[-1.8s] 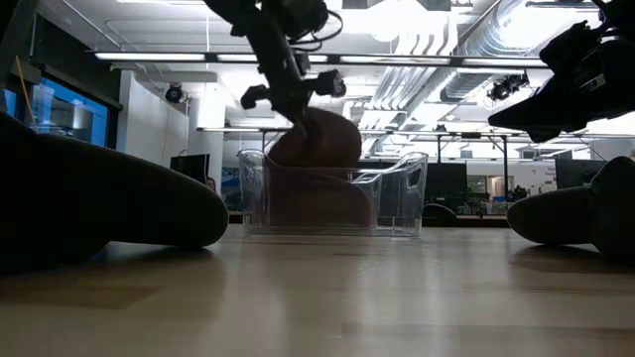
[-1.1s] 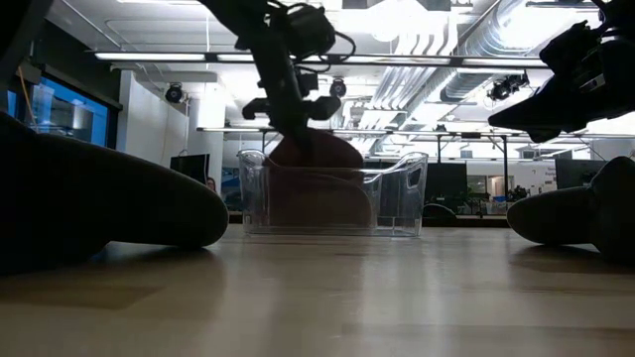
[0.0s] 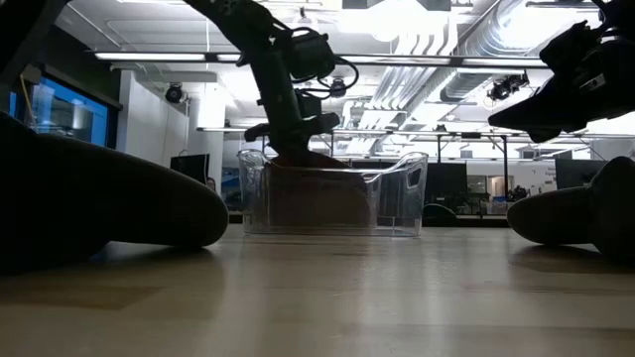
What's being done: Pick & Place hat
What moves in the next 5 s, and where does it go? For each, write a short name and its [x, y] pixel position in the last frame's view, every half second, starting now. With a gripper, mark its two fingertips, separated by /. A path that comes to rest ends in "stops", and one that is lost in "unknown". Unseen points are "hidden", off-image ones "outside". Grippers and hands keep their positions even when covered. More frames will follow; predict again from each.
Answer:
robot's left gripper: [303, 172]/[303, 172] [301, 175]/[301, 175] [298, 175]/[305, 174] [303, 153]/[320, 153] [305, 147]/[323, 148] [319, 130]/[338, 130] [346, 84]/[364, 72] [347, 36]/[363, 9] [311, 33]/[330, 3] [247, 17]/outside outside

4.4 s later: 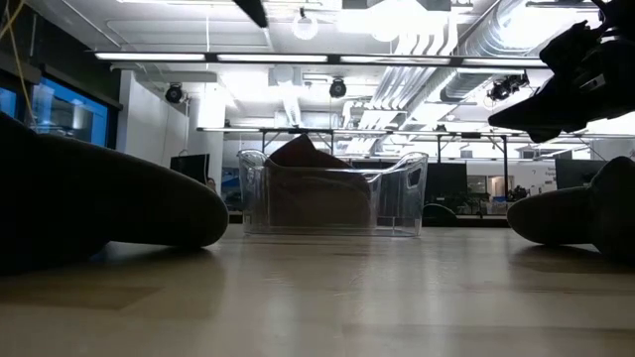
dark olive cap: [87, 194] [87, 194] [87, 194] [87, 194] [87, 194] [87, 194] [87, 194] [84, 194] [81, 183] [86, 155] [91, 127]
robot's left gripper: [267, 26]/outside outside [97, 30]/outside [39, 117]/[104, 117] outside/[67, 125] outside/[38, 189] [3, 188]/[72, 205] [20, 213]/[55, 223] [33, 220]/[34, 220] [54, 199]/[54, 199] [86, 97]/[86, 97]

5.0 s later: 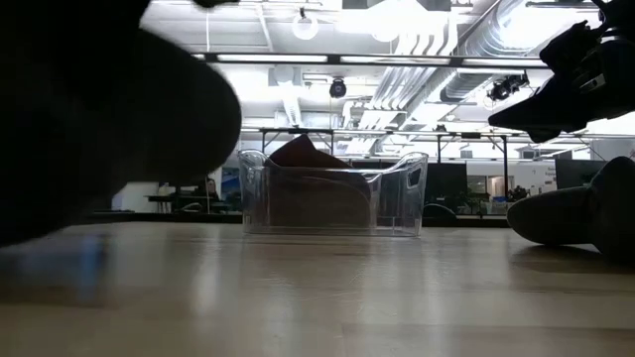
dark olive cap: [91, 127] [144, 83] [198, 39] [272, 12] hidden hidden hidden [300, 26] [304, 79] [308, 137] [328, 137]
robot's left gripper: [86, 97]/[86, 97] outside outside outside outside outside outside outside [295, 76]/[295, 76] [296, 130]/[296, 130] [322, 135]/[322, 135]

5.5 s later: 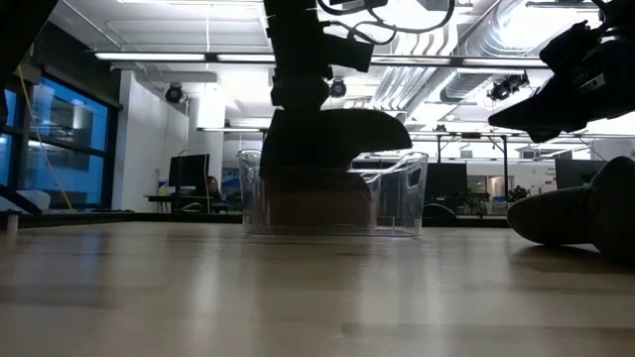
dark olive cap: [323, 149] [324, 158] [327, 195] stops
robot's left gripper: [315, 146]/[315, 146] [320, 145]/[321, 148] [323, 137]/[327, 147] [326, 123]/[331, 135] [349, 63]/[359, 55] outside outside [262, 30]/outside [217, 58]/[202, 22] [202, 56]/[187, 20] [178, 23]/outside

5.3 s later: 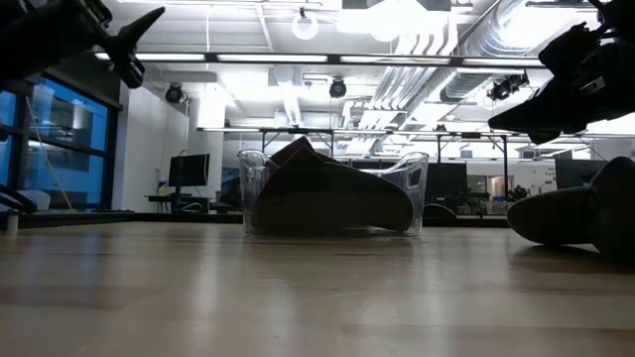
robot's left gripper: [163, 11]/outside [164, 30]/outside [167, 43]/[150, 6] [169, 86]/[159, 51] [167, 106]/[159, 72] stops
robot's right gripper: [491, 124]/[491, 124] [491, 124]/[491, 124] [491, 124]/[491, 124] [491, 124]/[491, 124] [491, 124]/[491, 124] [492, 108]/[492, 108] [513, 68]/[513, 68] [600, 59]/[602, 65] outside outside outside

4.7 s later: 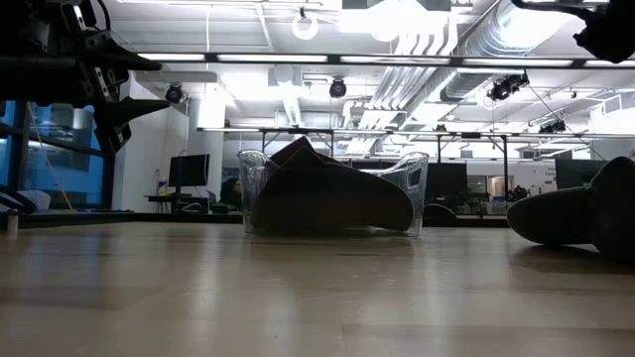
dark grey cap: [593, 212] [593, 212] [593, 212] [593, 212] [593, 212] [593, 212] [593, 212] [590, 218] [571, 203] [551, 188] [433, 65]
robot's right gripper: outside outside outside outside outside outside outside outside outside [586, 156]/[587, 156] [415, 52]/[415, 53]

